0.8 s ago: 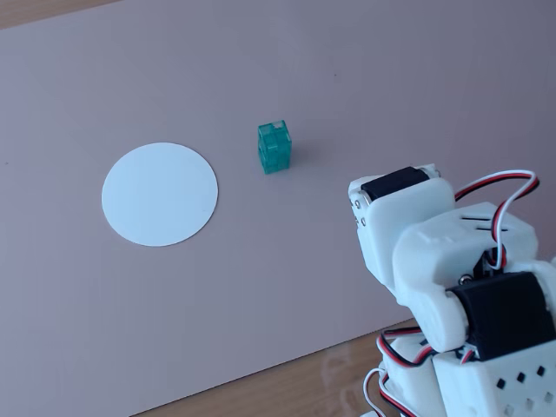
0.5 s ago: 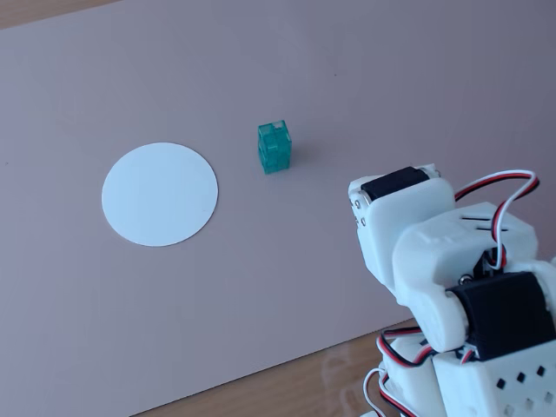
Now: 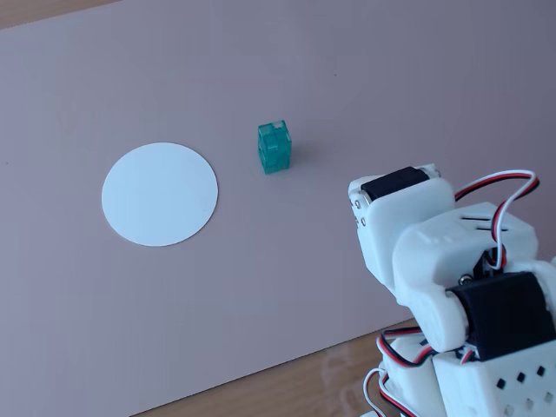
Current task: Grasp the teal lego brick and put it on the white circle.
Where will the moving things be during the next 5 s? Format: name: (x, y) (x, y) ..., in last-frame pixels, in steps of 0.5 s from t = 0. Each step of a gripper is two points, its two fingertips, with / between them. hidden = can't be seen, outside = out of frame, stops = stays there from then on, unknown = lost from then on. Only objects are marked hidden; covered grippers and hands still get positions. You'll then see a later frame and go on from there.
teal lego brick: (275, 147) (275, 147) (275, 147) (275, 147) (275, 147) (275, 147) (275, 147) (274, 142) (272, 129) (251, 104) (195, 132)
white robot gripper: (360, 208)/(354, 191) (360, 208)/(354, 191) (358, 206)/(352, 188) (356, 204)/(350, 186) (345, 182)/(338, 162) (316, 140)/(309, 116) (291, 138)/(285, 105) (285, 150)/(281, 117) (282, 139)/(276, 111) (261, 116)/(252, 91) (210, 144)/(194, 119)

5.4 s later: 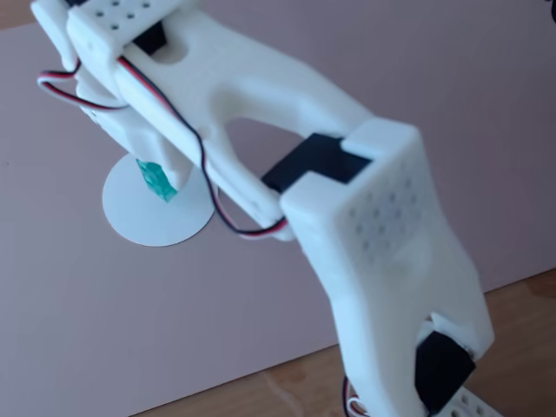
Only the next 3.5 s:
teal lego brick: (157, 175) (153, 193) stops
white robot gripper: (176, 187)/(157, 161) (175, 193)/(147, 158) (190, 154)/(165, 125) (254, 87)/(240, 66) (343, 110)/(335, 85) (351, 172)/(345, 148) (344, 211)/(339, 190) (342, 220)/(338, 200)

